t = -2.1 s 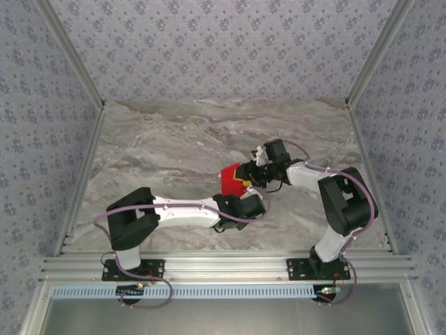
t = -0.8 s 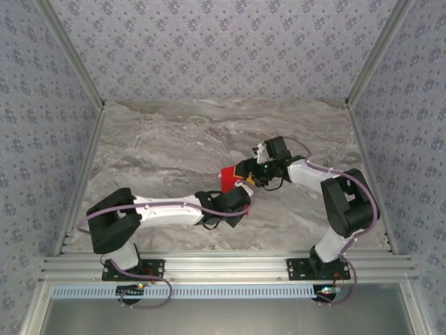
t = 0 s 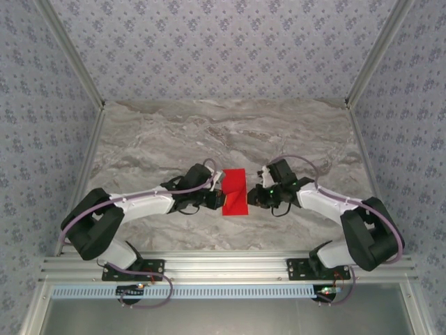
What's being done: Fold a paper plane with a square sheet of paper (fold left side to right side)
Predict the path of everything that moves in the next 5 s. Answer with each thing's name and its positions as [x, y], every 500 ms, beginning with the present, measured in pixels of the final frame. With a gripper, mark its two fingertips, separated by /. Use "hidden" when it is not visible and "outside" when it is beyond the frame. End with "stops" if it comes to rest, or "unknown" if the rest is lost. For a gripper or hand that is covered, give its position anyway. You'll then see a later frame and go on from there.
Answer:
robot's right gripper: [246, 202]/[249, 203] [243, 211]/[245, 212] [243, 213]/[246, 213] [243, 213]/[246, 213] [243, 213]/[246, 213] [243, 213]/[245, 213] [236, 199]/[238, 199] [228, 195]/[229, 195] [229, 197]/[231, 197] stops

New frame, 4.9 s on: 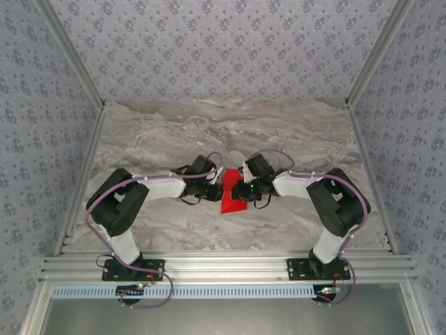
robot's left gripper: [221, 195]/[221, 195] [222, 196]/[222, 196] [224, 198]/[224, 198] [225, 198]/[225, 198] [223, 193]/[226, 194] [231, 204]/[231, 204] [233, 210]/[233, 210] [234, 213]/[234, 213] [233, 214]/[233, 214] [232, 218]/[232, 218] [234, 206]/[234, 206]

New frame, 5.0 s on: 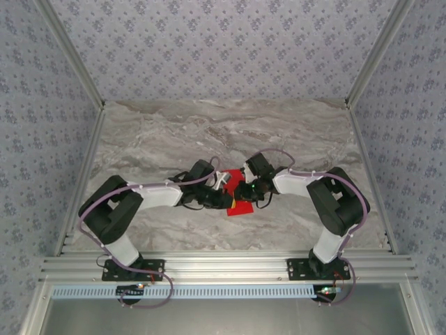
robot's left gripper: [234, 206]/[234, 206] [233, 215]/[233, 215] [233, 215]/[233, 215] [233, 215]/[233, 215] [234, 213]/[234, 213] [234, 213]/[234, 213] [232, 207]/[232, 207] [238, 202]/[238, 202] [237, 207]/[237, 207] [232, 212]/[232, 212] [220, 218]/[221, 218]
robot's right gripper: [235, 199]/[237, 199] [236, 199]/[237, 199] [236, 202]/[236, 202] [242, 195]/[242, 195] [253, 185]/[253, 185] [240, 195]/[240, 195] stops

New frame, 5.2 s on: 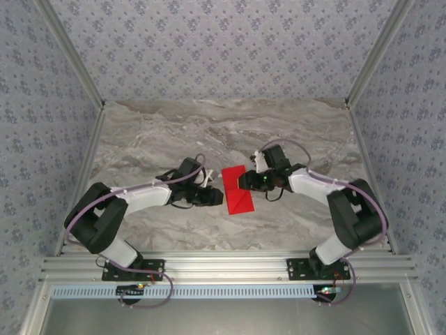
red paper sheet: [238, 190] [238, 190] [238, 189] [237, 188] [242, 156] [236, 137] [230, 135] [224, 144] [204, 170] [205, 181] [219, 186]
robot's left gripper: [217, 203]/[223, 202] [228, 194]/[234, 193] [228, 193]/[229, 193] [224, 192]/[226, 192] [197, 169]/[210, 163] [216, 154]/[223, 151] [225, 152]/[227, 151] [223, 155]/[223, 155] [202, 181]/[202, 181] [206, 191]/[206, 191] [222, 195]/[227, 198]
robot's right gripper: [238, 185]/[246, 186] [248, 188]/[259, 189] [239, 193]/[250, 195] [233, 192]/[237, 193] [243, 163]/[243, 163] [234, 146]/[234, 146] [230, 142]/[230, 142] [240, 144]/[246, 145] [290, 161]/[315, 168] [303, 168]/[331, 176] [303, 173]/[331, 180]

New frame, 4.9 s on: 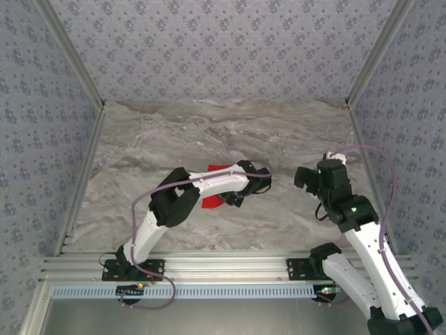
red paper sheet: [217, 186] [228, 186] stops
robot's left gripper: [219, 195]/[221, 197] [232, 193]/[246, 198] [204, 181]/[217, 178] [210, 188]/[220, 182] [215, 191]/[224, 185] [221, 189]/[222, 188] [222, 188]/[222, 188] [222, 188]/[222, 188] [215, 188]/[220, 185] [210, 168]/[213, 166] [228, 172]/[229, 172]
robot's right gripper: [303, 172]/[331, 179] [295, 175]/[322, 181] [263, 173]/[279, 176] [226, 161]/[237, 164] [224, 163]/[235, 165] [229, 187]/[244, 182] [221, 221]/[234, 201] [219, 208]/[225, 197] [224, 203]/[224, 203] stops

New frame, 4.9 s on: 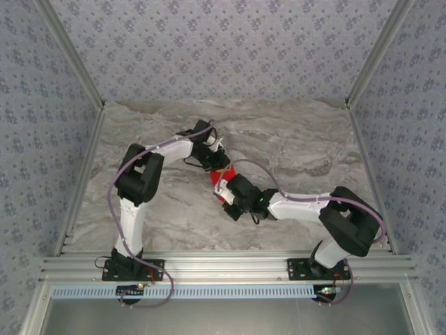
robot's left gripper: [228, 170]/[230, 169] [228, 175]/[229, 175] [229, 176]/[230, 175] [229, 176]/[230, 176] [229, 176]/[230, 176] [229, 177]/[231, 176] [220, 164]/[222, 163] [223, 179]/[224, 178] [229, 186]/[229, 186] [226, 192]/[226, 192] [226, 192]/[226, 192]
robot's right gripper: [225, 203]/[225, 203] [231, 195]/[231, 195] [234, 190]/[234, 190] [236, 190]/[236, 190] [236, 189]/[236, 189] [236, 190]/[236, 190] [235, 191]/[235, 191] [235, 191]/[235, 191] [235, 191]/[235, 191] [235, 191]/[235, 191] [236, 183]/[242, 181]

